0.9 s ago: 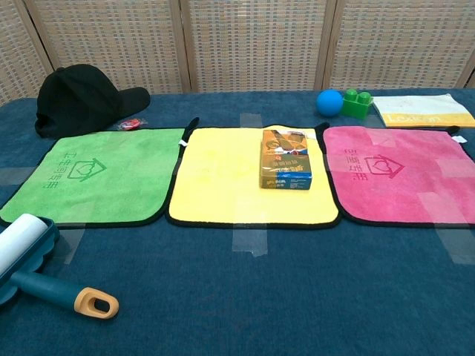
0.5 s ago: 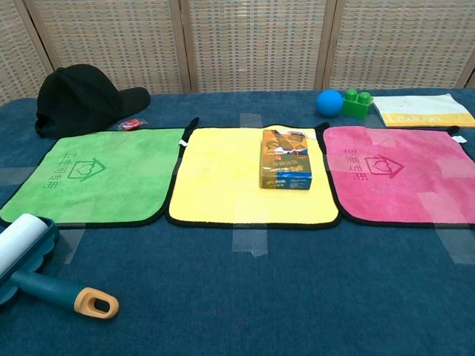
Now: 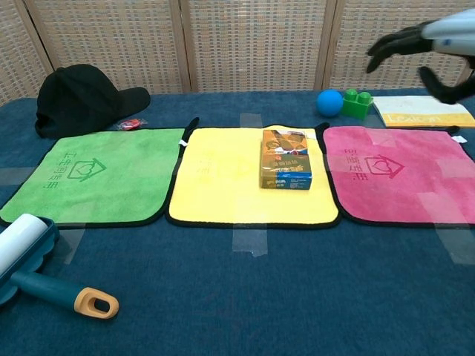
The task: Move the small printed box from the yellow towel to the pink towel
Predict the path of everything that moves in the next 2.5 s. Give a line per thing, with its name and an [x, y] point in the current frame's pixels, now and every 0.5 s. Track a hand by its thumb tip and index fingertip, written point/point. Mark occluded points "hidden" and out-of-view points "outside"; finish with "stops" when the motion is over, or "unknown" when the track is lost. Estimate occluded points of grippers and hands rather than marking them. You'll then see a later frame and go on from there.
small gold and blue printed box: [285, 159] [285, 159] [285, 159] [306, 160] [383, 172] [397, 172]
five-fingered robot hand: [422, 69]/[368, 72] [255, 130]/[229, 136] [247, 159]/[231, 169] [285, 149]/[272, 164] [359, 154]/[351, 174] [442, 89]/[411, 87]

